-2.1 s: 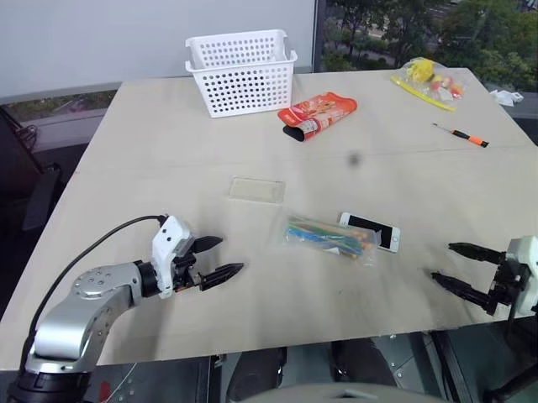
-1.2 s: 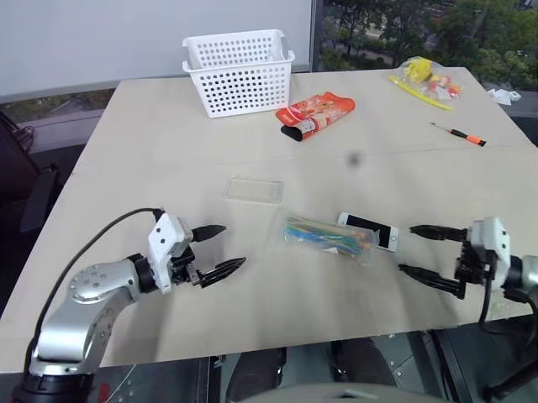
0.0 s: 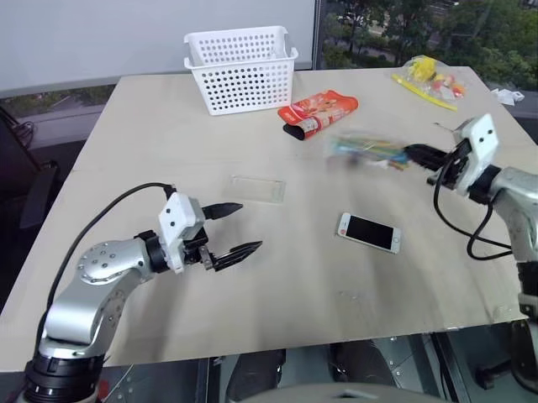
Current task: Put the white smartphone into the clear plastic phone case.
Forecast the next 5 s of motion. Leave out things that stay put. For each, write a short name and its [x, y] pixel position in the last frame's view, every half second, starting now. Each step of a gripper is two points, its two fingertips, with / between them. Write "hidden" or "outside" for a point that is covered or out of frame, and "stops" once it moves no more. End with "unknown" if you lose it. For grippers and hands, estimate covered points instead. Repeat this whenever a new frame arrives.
clear bag of colorful sticks: [370, 151] [407, 158] [409, 160] [411, 161] [412, 161] [411, 161] [409, 162] [406, 158] stops
white smartphone: [368, 232] [368, 232] [368, 232] [369, 231] [370, 230] [369, 229] [367, 227] [324, 209] [316, 233] [317, 239] [316, 245]
clear plastic phone case: [256, 190] [253, 191] [253, 190] [261, 200] [287, 246] [283, 250] stops
left gripper: [243, 206]/[263, 242] [240, 188]/[260, 219] [244, 186]/[256, 204] [263, 208]/[264, 212] [289, 246]/[290, 259] [284, 224]/[287, 262] [272, 213]/[278, 251] [271, 186]/[280, 215] [283, 232]/[284, 235] [290, 244]/[290, 248] [295, 249]/[295, 253]
right gripper: [403, 149]/[404, 153] [422, 168]/[405, 190] [402, 193]/[385, 225] [404, 206]/[385, 241] [398, 216]/[381, 246] [388, 219]/[378, 247] [388, 220]/[381, 246] [345, 197]/[343, 228] [334, 216]/[337, 249] [334, 222]/[338, 252] [332, 229]/[335, 256]

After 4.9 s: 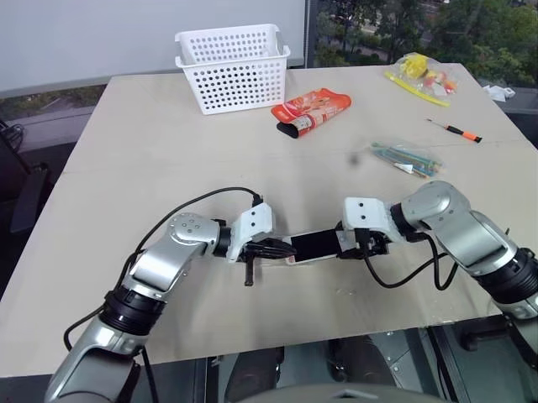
clear plastic phone case: [281, 251] [281, 251] [281, 251] [282, 251] [283, 250] [279, 251] [283, 250] [288, 253] [299, 251] [309, 238] [309, 238]
left gripper: [296, 249]/[296, 253] [291, 249]/[291, 252] [290, 248]/[290, 251] [291, 243]/[291, 246] [291, 235]/[292, 238] [272, 208]/[272, 212] [245, 239]/[245, 243] [255, 250]/[255, 254] [267, 253]/[267, 256] [282, 243]/[282, 246] [281, 241]/[281, 244]
right gripper: [334, 229]/[337, 256] [327, 228]/[329, 255] [323, 230]/[325, 239] [328, 234]/[330, 237] [350, 228]/[351, 231] [375, 233]/[375, 236] [370, 243]/[370, 246] [367, 246]/[367, 249] [355, 242]/[356, 245] [346, 250]/[346, 254] [346, 240]/[347, 243]

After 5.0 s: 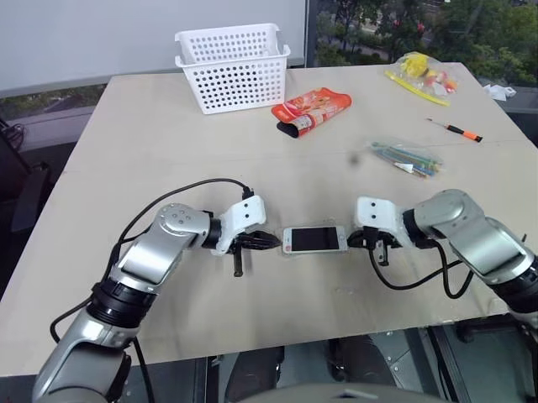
left gripper: [281, 241]/[281, 244] [280, 221]/[280, 224] [287, 235]/[287, 238] [293, 247]/[293, 250] [292, 246]/[292, 249] [293, 247]/[293, 250] [293, 246]/[293, 249] [287, 238]/[287, 241] [273, 226]/[273, 229] [271, 244]/[271, 247] [280, 242]/[280, 246]
right gripper: [346, 240]/[347, 243] [353, 217]/[353, 221] [346, 225]/[347, 229] [342, 233]/[343, 236] [340, 256]/[341, 259] [330, 243]/[330, 246] [330, 229]/[330, 232] [330, 222]/[330, 225] [356, 209]/[356, 213] [352, 224]/[353, 228] [344, 228]/[345, 231]

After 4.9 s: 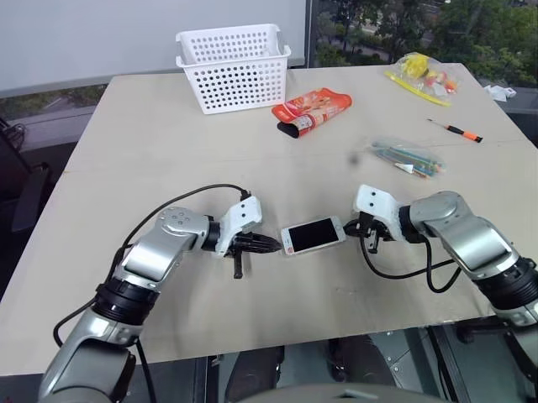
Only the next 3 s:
left gripper: [282, 244]/[282, 248] [276, 235]/[276, 239] [288, 221]/[288, 225] [298, 231]/[298, 234] [299, 236]/[299, 239] [298, 238]/[298, 241] [297, 240]/[297, 243]
right gripper: [343, 228]/[344, 231] [347, 228]/[348, 231] [337, 216]/[337, 219] [333, 225]/[333, 229] [332, 233]/[332, 236] [331, 239]/[331, 242] [330, 244]/[330, 248]

